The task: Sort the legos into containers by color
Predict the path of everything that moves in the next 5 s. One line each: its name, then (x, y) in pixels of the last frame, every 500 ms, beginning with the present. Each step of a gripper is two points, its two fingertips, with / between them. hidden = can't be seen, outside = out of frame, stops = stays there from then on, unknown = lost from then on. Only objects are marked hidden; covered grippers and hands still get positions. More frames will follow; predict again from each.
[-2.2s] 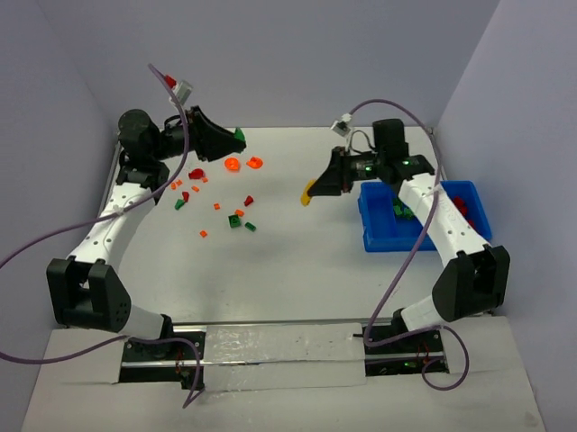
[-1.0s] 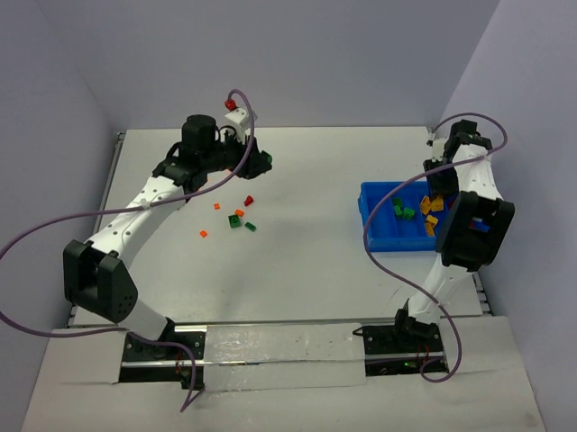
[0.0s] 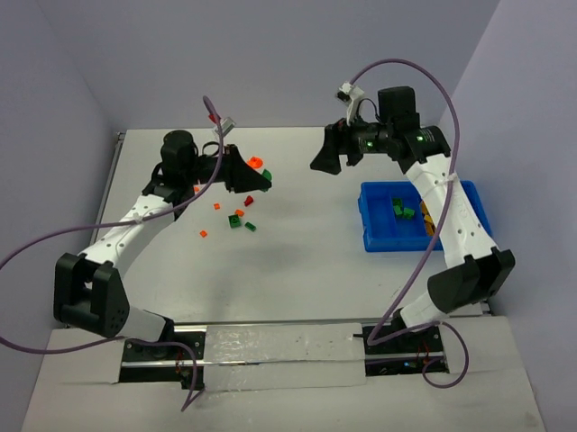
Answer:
flat green lego brick: (266, 179) (266, 182) (277, 190) hidden hidden hidden (403, 191) (408, 213) (413, 231) stops
robot's left gripper: (269, 181)/(272, 183) (266, 185)/(271, 191) (274, 189)/(280, 197) (274, 191)/(280, 199) (263, 179)/(282, 200) (238, 169)/(262, 184) (231, 176)/(256, 188) (227, 181)/(253, 192) (223, 193)/(245, 206) (229, 210)/(243, 224) (231, 218)/(238, 227)
robot's right gripper: (311, 165)/(329, 152) (281, 175)/(294, 179) (270, 184)/(281, 188) (269, 193)/(273, 195) (274, 193)/(277, 194) (348, 182)/(352, 183) (404, 187)/(411, 186) (407, 207)/(414, 206) (396, 214)/(422, 210) (376, 196)/(402, 191) (373, 197)/(398, 194)

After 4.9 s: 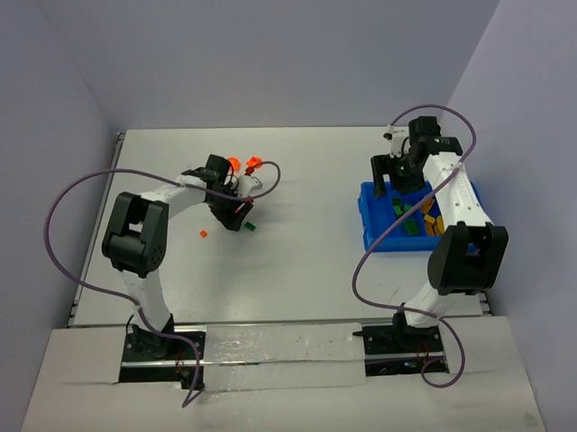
square green lego brick: hidden (236, 220) (264, 207) (275, 205) (278, 207) (323, 205) (390, 200) (412, 208) (408, 216) stops
robot's left gripper: (229, 217)/(239, 229) (233, 217)/(239, 224) (264, 195)/(269, 205) (272, 203)/(277, 213) (269, 202)/(275, 212) (254, 186)/(273, 208) (223, 176)/(246, 190) (217, 180)/(241, 191) (189, 176)/(214, 181) (178, 167)/(191, 170) (189, 167)/(200, 172)
robot's right gripper: (374, 197)/(399, 193) (357, 195)/(381, 192) (289, 192)/(303, 194) (269, 198)/(279, 200) (270, 203)/(273, 204) (306, 191)/(309, 192) (386, 195)/(394, 194) (411, 207)/(419, 205) (399, 215)/(426, 211) (380, 204)/(407, 198) (378, 205)/(405, 200)

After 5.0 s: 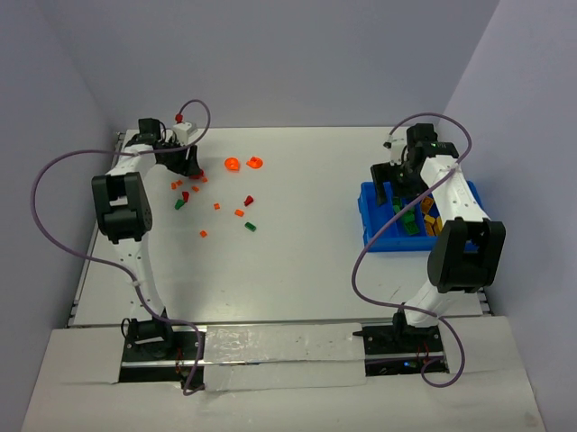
large rounded red lego piece: (196, 174) (197, 175) (201, 183) (205, 185) (203, 185) (203, 185) (205, 184) (213, 177) (236, 176) (268, 201) (283, 212)
robot's left gripper: (190, 168)/(201, 173) (194, 172)/(202, 176) (194, 179)/(204, 184) (197, 188)/(204, 191) (189, 178)/(204, 184) (196, 179)/(208, 187) (197, 184)/(205, 188) (205, 180)/(208, 182) (228, 170)/(231, 173) (268, 204)/(270, 208) (277, 212)/(279, 218)
robot's right gripper: (378, 205)/(405, 200) (377, 204)/(405, 199) (377, 204)/(404, 199) (376, 204)/(404, 199) (376, 204)/(403, 199) (375, 204)/(402, 199) (375, 204)/(402, 200) (355, 198)/(381, 194) (321, 183)/(340, 185) (289, 194)/(302, 200) (280, 208)/(287, 214)

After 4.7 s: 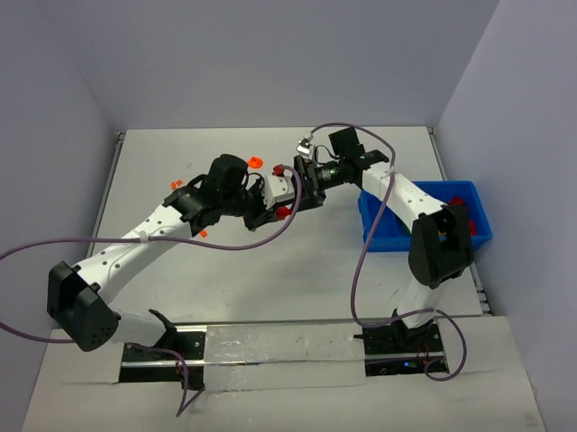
large rounded red lego piece: (283, 212) (283, 212) (289, 215) (300, 217) (309, 216) (313, 215) (313, 215) (311, 216) (344, 203) (402, 195) (459, 200)
robot's left gripper: (276, 213)/(278, 218) (277, 211)/(278, 216) (271, 199)/(281, 226) (234, 178)/(254, 200) (221, 175)/(243, 191) (216, 175)/(238, 188) (216, 174)/(238, 187) (216, 174)/(238, 187) (216, 174)/(238, 187) (218, 173)/(240, 185) (220, 167)/(241, 180)
robot's right gripper: (279, 204)/(290, 210) (280, 213)/(285, 217) (284, 215)/(284, 216) (358, 200)/(358, 200) (316, 215)/(334, 206) (307, 217)/(329, 205) (301, 218)/(322, 207) (303, 218)/(316, 211) (306, 213)/(320, 206) (401, 195)/(419, 192) (451, 208)/(469, 207)

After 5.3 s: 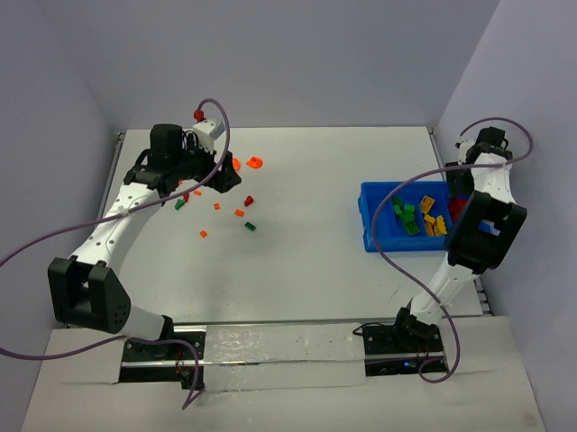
small red lego cone: (186, 196) (186, 196) hidden (186, 196) (185, 196) (184, 196) (200, 190) (258, 196) (271, 200) (275, 203) (277, 205)
robot's left gripper: (219, 167)/(241, 179) (208, 167)/(231, 176) (177, 186)/(196, 187) (176, 199)/(190, 198) (177, 197)/(188, 197) (181, 195)/(186, 195) (194, 178)/(199, 179) (257, 195)/(260, 199) (272, 198)/(275, 202) (276, 201)/(278, 205) (279, 203)/(281, 208)
robot's right gripper: (454, 201)/(476, 199) (436, 193)/(463, 189) (310, 180)/(330, 169) (301, 194)/(322, 184) (301, 195)/(322, 185) (300, 195)/(320, 186) (288, 201)/(308, 195) (280, 189)/(293, 189) (279, 197)/(287, 199) (277, 201)/(283, 203) (275, 201)/(279, 203)

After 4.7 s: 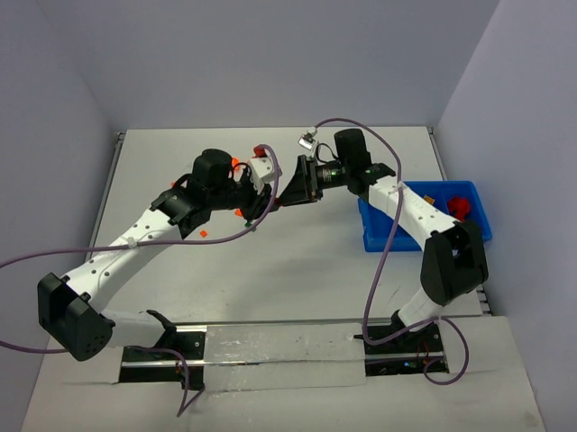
small red lego cone: (276, 204) (279, 205) (307, 196) (368, 186) (438, 191) hidden hidden hidden hidden hidden hidden
small red lego cone: hidden hidden hidden (249, 200) hidden hidden (249, 200) (249, 200) (249, 199) (250, 197) (258, 192)
robot's left gripper: (276, 202)/(279, 207) (279, 202)/(282, 207) (262, 185)/(280, 206) (240, 173)/(263, 187) (239, 181)/(262, 194) (231, 183)/(254, 195) (226, 188)/(247, 198) (231, 199)/(244, 206) (238, 199)/(248, 206) (247, 202)/(248, 202) (256, 196)/(256, 196)
robot's right gripper: (276, 201)/(281, 203) (275, 201)/(277, 203) (278, 202)/(279, 203) (378, 182)/(382, 182) (461, 190)/(467, 190) (455, 191)/(460, 192) (443, 188)/(461, 189) (403, 165)/(432, 162) (390, 169)/(418, 168) (383, 172)/(410, 171) (338, 184)/(358, 186)

